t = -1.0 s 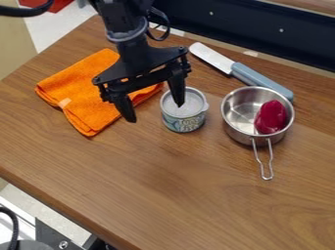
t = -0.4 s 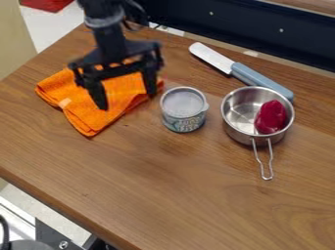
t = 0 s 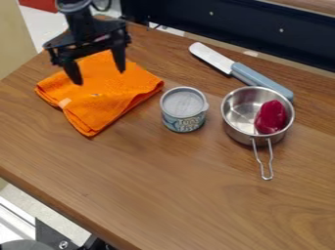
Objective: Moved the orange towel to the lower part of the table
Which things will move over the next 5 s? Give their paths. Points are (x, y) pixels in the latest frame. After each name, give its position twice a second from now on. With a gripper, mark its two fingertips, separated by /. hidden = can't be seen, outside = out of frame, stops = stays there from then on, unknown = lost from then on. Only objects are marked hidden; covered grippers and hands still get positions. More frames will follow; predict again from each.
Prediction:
orange towel: (98, 90) (98, 90) (98, 90) (88, 109) (78, 127) (72, 143) (80, 151) (100, 160) (119, 172) (144, 183) (168, 193)
black robot gripper: (80, 85)/(122, 73) (86, 79)/(109, 70) (99, 83)/(106, 80) (88, 104)/(95, 101) (77, 125)/(84, 121) (71, 143)/(77, 140) (84, 153)/(89, 149) (106, 162)/(111, 157) (126, 174)/(130, 169) (151, 184)/(155, 179) (176, 198)/(180, 192)

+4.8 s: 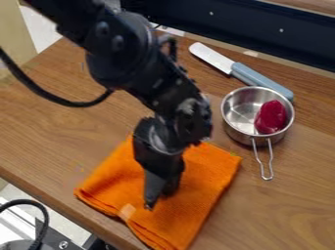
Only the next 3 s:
orange towel: (161, 192) (176, 194) (176, 192) (177, 185) (175, 188) stops
black robot gripper: (167, 195)/(172, 189) (184, 197)/(188, 191) (184, 179)/(189, 173) (178, 159)/(184, 153) (162, 158)/(184, 128) (132, 142)/(168, 113) (103, 110)/(148, 93)

